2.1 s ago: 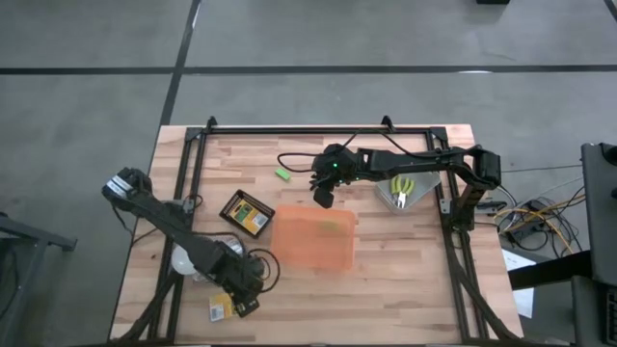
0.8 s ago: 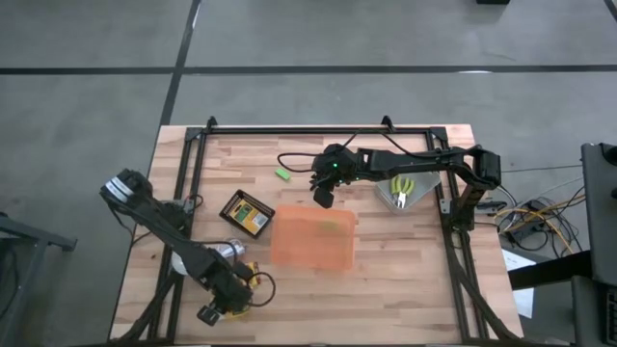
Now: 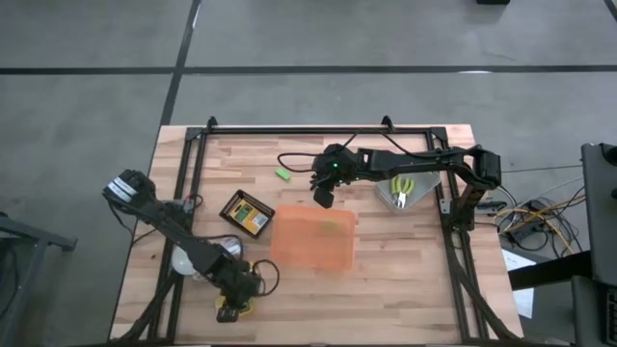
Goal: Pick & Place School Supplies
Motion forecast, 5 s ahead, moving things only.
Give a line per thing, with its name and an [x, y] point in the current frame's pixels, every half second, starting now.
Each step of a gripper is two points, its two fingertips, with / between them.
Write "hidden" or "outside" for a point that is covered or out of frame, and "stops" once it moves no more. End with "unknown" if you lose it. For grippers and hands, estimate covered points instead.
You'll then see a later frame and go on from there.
yellow crayon box with white label: [234, 305] [244, 301] [244, 297] [244, 294] stops
yellow and green crayon box: [243, 276] [243, 274] [243, 271] [243, 268] [242, 265] [242, 263] stops
translucent orange container: [312, 237] [312, 237] [312, 237] [312, 237] [312, 237] [313, 237] [316, 235] [319, 234] [322, 233] [325, 232] [329, 231]
robot's left gripper: [245, 301]/[243, 310] [254, 291]/[257, 298] [254, 287]/[260, 292] [258, 284]/[264, 290] [263, 288]/[259, 297] [256, 279]/[251, 286] [262, 275]/[256, 281] [266, 272]/[261, 278] [275, 267]/[270, 274] [282, 258]/[278, 266] [266, 264]/[261, 271]

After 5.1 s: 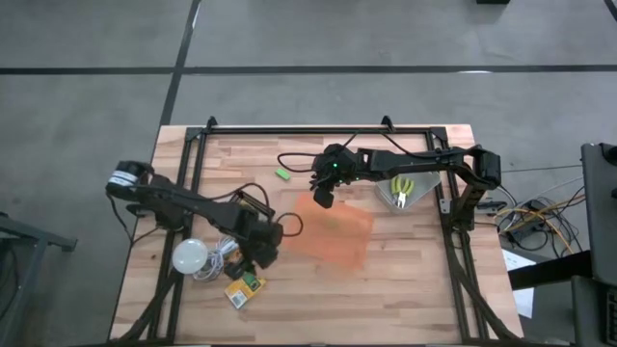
yellow crayon box with white label: [245, 290] [245, 290] [245, 290] [243, 292] [251, 280] [260, 265] [258, 242] [255, 219] [252, 202] [249, 212] [248, 219]
robot's left gripper: [264, 268]/[258, 275] [266, 274]/[260, 280] [263, 276]/[257, 282] [260, 280]/[259, 280] [265, 280]/[265, 280] [269, 267]/[269, 267] [276, 228]/[276, 228] [260, 197]/[260, 197] [254, 190]/[254, 190] [255, 198]/[255, 198] [257, 207]/[258, 207]

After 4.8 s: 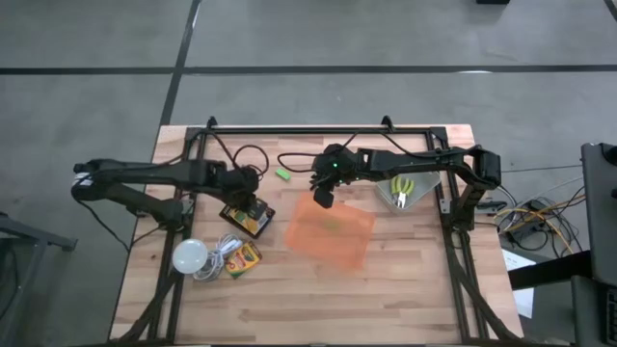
yellow and green crayon box: [242, 259] [242, 259] [242, 259] [242, 259] [242, 259] [242, 259] [242, 259] [243, 260] [247, 270] [250, 277] [250, 280]
robot's left gripper: [257, 203]/[257, 203] [256, 209]/[256, 209] [242, 206]/[244, 206] [242, 200]/[247, 203] [239, 208]/[246, 213] [240, 240]/[244, 250] [246, 255]/[250, 265] [251, 252]/[255, 262] [256, 262]/[259, 272] [259, 279]/[260, 289] [264, 264]/[264, 276]

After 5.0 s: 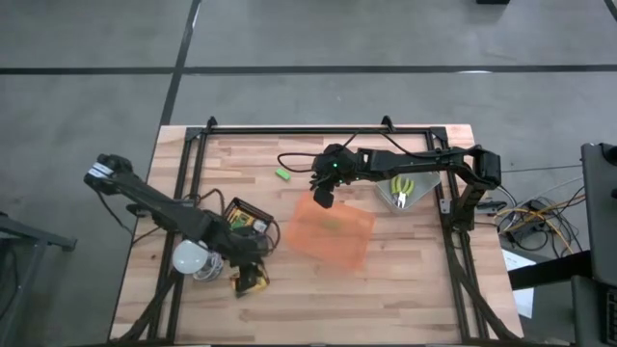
yellow and green crayon box: [250, 280] [250, 280] [250, 280] [250, 280] [250, 280] [250, 280] [250, 280] [263, 285] [280, 290] [290, 290] [290, 289]
robot's left gripper: [264, 264]/[264, 276] [258, 258]/[256, 270] [255, 261]/[256, 270] [255, 262]/[255, 272] [249, 260]/[247, 271] [252, 273]/[247, 284] [253, 271]/[249, 282] [268, 279]/[263, 290] [284, 281]/[280, 292] [299, 276]/[295, 288] [281, 261]/[277, 272]
robot's right gripper: [310, 182]/[311, 179] [310, 182]/[311, 179] [300, 183]/[302, 181] [278, 216]/[278, 212] [300, 256]/[301, 252] [301, 251]/[303, 246] [302, 251]/[304, 247] [303, 252]/[305, 248] [304, 253]/[306, 249] [307, 252]/[309, 248] [312, 289]/[312, 285]

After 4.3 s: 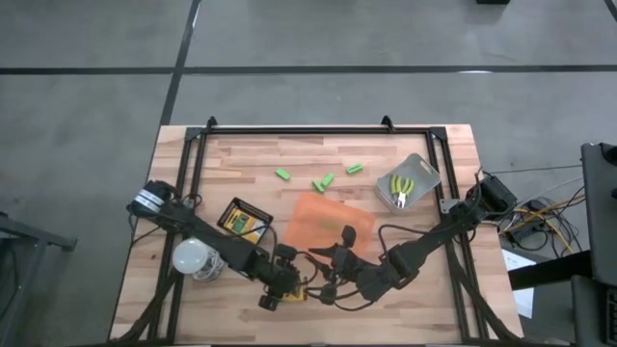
robot's left gripper: [297, 278]/[293, 290] [287, 264]/[284, 276] [273, 268]/[270, 280] [270, 283]/[264, 293] [278, 280]/[273, 291] [274, 272]/[269, 283] [276, 280]/[271, 290] [270, 289]/[264, 300] [273, 297]/[267, 307] [277, 289]/[271, 300] [273, 298]/[267, 308]
robot's right gripper: [305, 254]/[307, 249] [313, 267]/[313, 263] [308, 294]/[309, 291] [285, 313]/[286, 310] [288, 309]/[290, 306] [289, 312]/[291, 309] [288, 311]/[291, 308] [290, 310]/[292, 307] [290, 310]/[292, 307] [299, 312]/[302, 310] [309, 304]/[311, 302]

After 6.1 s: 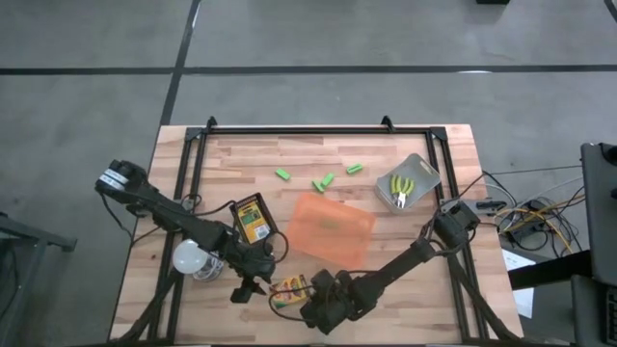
yellow and green crayon box: [289, 291] [290, 290] [293, 290] [296, 289] [306, 288] [317, 287] [318, 287] [313, 288] [308, 291] [309, 296] [310, 302]
robot's left gripper: [272, 284]/[267, 295] [272, 284]/[267, 295] [272, 282]/[267, 293] [270, 281]/[266, 292] [267, 287]/[263, 298] [270, 289]/[266, 300] [294, 279]/[290, 290] [298, 272]/[295, 283] [298, 272]/[295, 283] [298, 272]/[294, 283] [292, 283]/[287, 293]
robot's right gripper: [313, 298]/[315, 295] [312, 290]/[315, 288] [292, 293]/[294, 290] [299, 296]/[302, 294] [311, 296]/[313, 293] [323, 293]/[325, 290] [326, 309]/[328, 306] [314, 289]/[317, 287] [307, 303]/[310, 301] [308, 309]/[310, 307] [310, 316]/[312, 313]

